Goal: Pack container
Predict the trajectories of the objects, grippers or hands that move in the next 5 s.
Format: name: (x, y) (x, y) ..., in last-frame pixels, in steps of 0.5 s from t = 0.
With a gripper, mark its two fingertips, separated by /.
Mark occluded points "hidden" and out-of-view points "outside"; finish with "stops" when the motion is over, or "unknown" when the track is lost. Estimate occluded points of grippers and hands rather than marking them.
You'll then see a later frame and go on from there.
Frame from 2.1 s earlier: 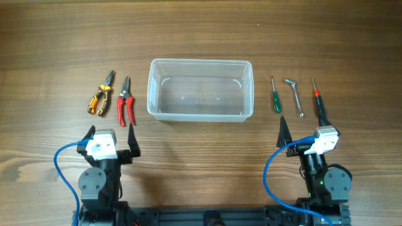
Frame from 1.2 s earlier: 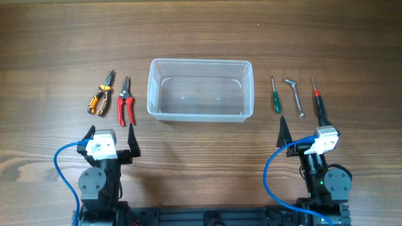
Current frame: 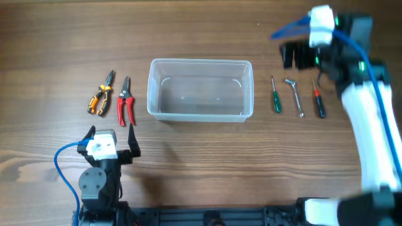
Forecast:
silver socket wrench: (295, 97) (295, 97) (295, 97) (295, 97) (295, 97) (268, 81) (226, 57) (208, 64) (204, 91) (202, 102) (202, 102)
robot's right gripper: (281, 48)/(315, 40) (298, 64)/(325, 59) (296, 89)/(310, 88) (293, 95)/(308, 92) (290, 100)/(304, 97) (298, 97)/(298, 97) (262, 23)/(262, 23) (200, 86)/(200, 86) (201, 103)/(206, 93) (277, 48)/(294, 43) (274, 95)/(286, 95)

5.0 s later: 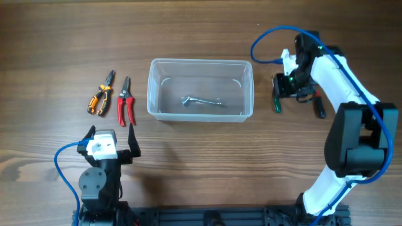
green screwdriver: (276, 95) (276, 95) (276, 86) (243, 70) (210, 73) (210, 93) stops
red and black screwdriver: (318, 99) (318, 99) (318, 99) hidden hidden (318, 99) (319, 99) (319, 99) (321, 99) (319, 100) (304, 44)
robot's right gripper: (274, 95)/(286, 95) (273, 103)/(282, 103) (274, 89)/(275, 89) (243, 44)/(244, 43) (214, 89)/(215, 88) (210, 96)/(215, 88) (307, 53)/(320, 50) (315, 97)/(326, 95) (321, 103)/(330, 102) (317, 106)/(320, 105) (312, 59)/(315, 58)

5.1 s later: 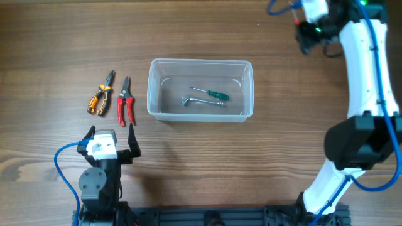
red and black screwdriver: (300, 30) (196, 68) (205, 105) stops
robot's left gripper: (94, 127)/(129, 125) (94, 127)/(129, 125) (94, 127)/(129, 125) (94, 127)/(129, 125) (94, 127)/(129, 125) (93, 124)/(129, 122) (88, 67)/(125, 64) (127, 84)/(132, 84) (129, 98)/(138, 96) (123, 107)/(135, 106) (126, 107)/(138, 106)
robot's right gripper: (294, 33)/(296, 32) (197, 73)/(197, 70) (210, 109)/(211, 106) (197, 78)/(204, 68) (383, 10)/outside (383, 10)/outside stops

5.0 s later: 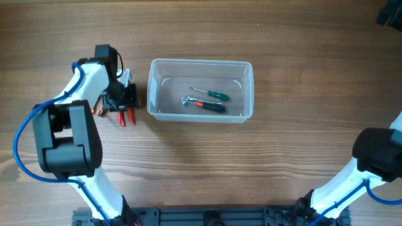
red-handled snips: (126, 102) (127, 78) (127, 55) (143, 44) (222, 83) (200, 90) (197, 92) stops
orange and black pliers: (102, 95) (102, 95) (102, 95) (102, 95) (102, 95) (102, 95) (102, 95) (102, 95) (102, 95) (103, 95) (98, 86)
robot's left gripper: (126, 107)/(138, 106) (128, 111)/(134, 110) (125, 98)/(126, 98) (169, 55)/(169, 55) (213, 87)/(213, 87) (190, 90)/(192, 96) (171, 50)/(184, 68) (73, 86)/(88, 85) (91, 94)/(105, 95) (106, 103)/(120, 105) (108, 103)/(109, 103)

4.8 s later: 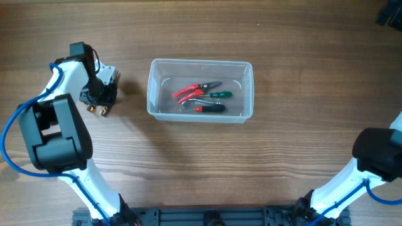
orange and black pliers: (104, 95) (88, 73) (162, 40) hidden hidden (205, 94) stops
robot's left gripper: (109, 104)/(110, 104) (91, 84)/(92, 84) (153, 46)/(154, 46) (201, 93)/(201, 94) (198, 89)/(203, 104) (85, 19)/(126, 24) (84, 22)/(125, 24) (12, 44)/(78, 45) (62, 92)/(113, 96) (92, 117)/(131, 118) (106, 124)/(140, 125)

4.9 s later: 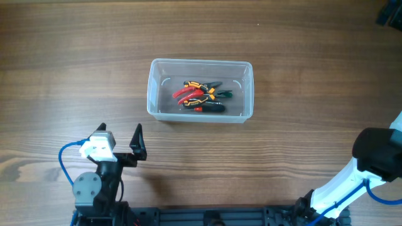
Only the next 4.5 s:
robot's left gripper: (103, 124)/(138, 125) (96, 126)/(130, 123) stops
robot's right gripper: (381, 11)/outside (381, 11)/outside (381, 11)/outside outside (308, 42)/(363, 26) (291, 111)/(330, 105) (286, 116)/(320, 113) stops

